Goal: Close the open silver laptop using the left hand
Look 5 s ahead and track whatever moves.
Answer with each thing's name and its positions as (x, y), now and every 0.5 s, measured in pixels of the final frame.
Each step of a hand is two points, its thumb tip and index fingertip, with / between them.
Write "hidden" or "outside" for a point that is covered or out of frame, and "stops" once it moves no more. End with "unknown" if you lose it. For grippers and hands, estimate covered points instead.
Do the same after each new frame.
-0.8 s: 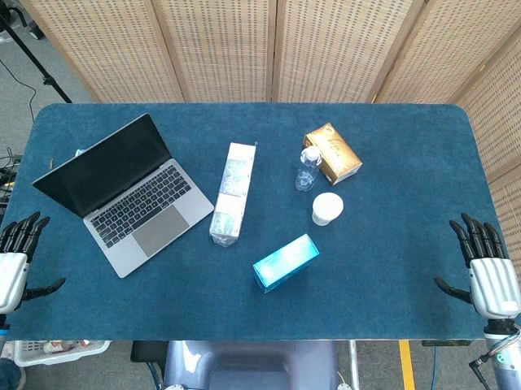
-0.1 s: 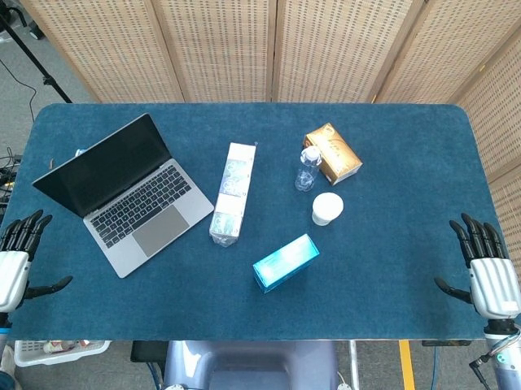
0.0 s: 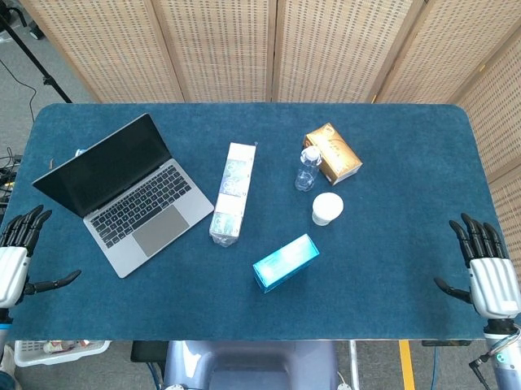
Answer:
silver laptop: (125, 195) (125, 195) (125, 195) (126, 196) (130, 201) (142, 209) (146, 214) stops
left robot hand: (81, 271)/(51, 210) (67, 225)/(43, 174) (54, 184)/(33, 143) (60, 183)/(48, 150) (73, 187)/(75, 167) (88, 214)/(103, 180) (130, 224)/(129, 197) (156, 236)/(148, 211) (166, 242)/(157, 220) (163, 237)/(151, 202) (129, 237)/(112, 184)

